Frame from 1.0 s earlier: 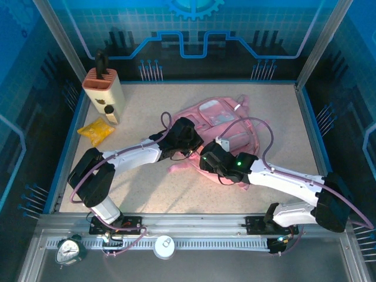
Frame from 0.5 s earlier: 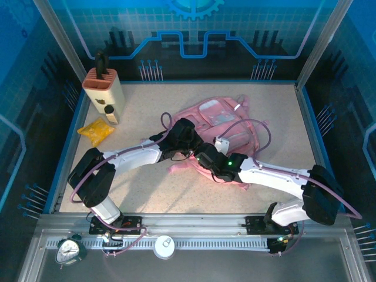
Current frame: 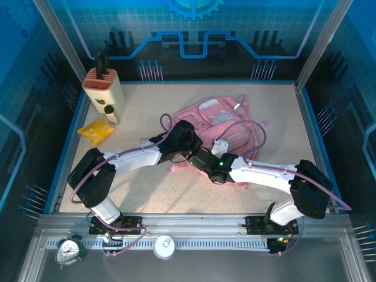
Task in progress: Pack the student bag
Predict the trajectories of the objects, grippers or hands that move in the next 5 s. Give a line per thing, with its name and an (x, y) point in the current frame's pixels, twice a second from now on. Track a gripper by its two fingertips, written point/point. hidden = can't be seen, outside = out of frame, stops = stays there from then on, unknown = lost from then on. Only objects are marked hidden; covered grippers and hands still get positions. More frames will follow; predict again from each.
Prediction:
pink backpack: (217, 137) (216, 137) (214, 136) (210, 135) (205, 134) (206, 133) (200, 129) (201, 127) (200, 124) stops
robot's left gripper: (200, 143)/(200, 143) (199, 143)/(199, 143) (196, 140)/(196, 140) (185, 131)/(185, 131) (171, 136)/(178, 129) (185, 145)/(185, 144) (170, 131)/(170, 130) (177, 149)/(185, 141) (172, 140)/(175, 136) (132, 134)/(150, 124) (114, 147)/(134, 144)
robot's right gripper: (210, 157)/(214, 159) (212, 157)/(212, 157) (215, 158)/(215, 158) (220, 154)/(220, 154) (202, 156)/(202, 156) (202, 156)/(203, 156) (217, 150)/(217, 150) (208, 152)/(208, 152) (215, 140)/(216, 140) (245, 125)/(267, 127) (243, 135)/(263, 133)

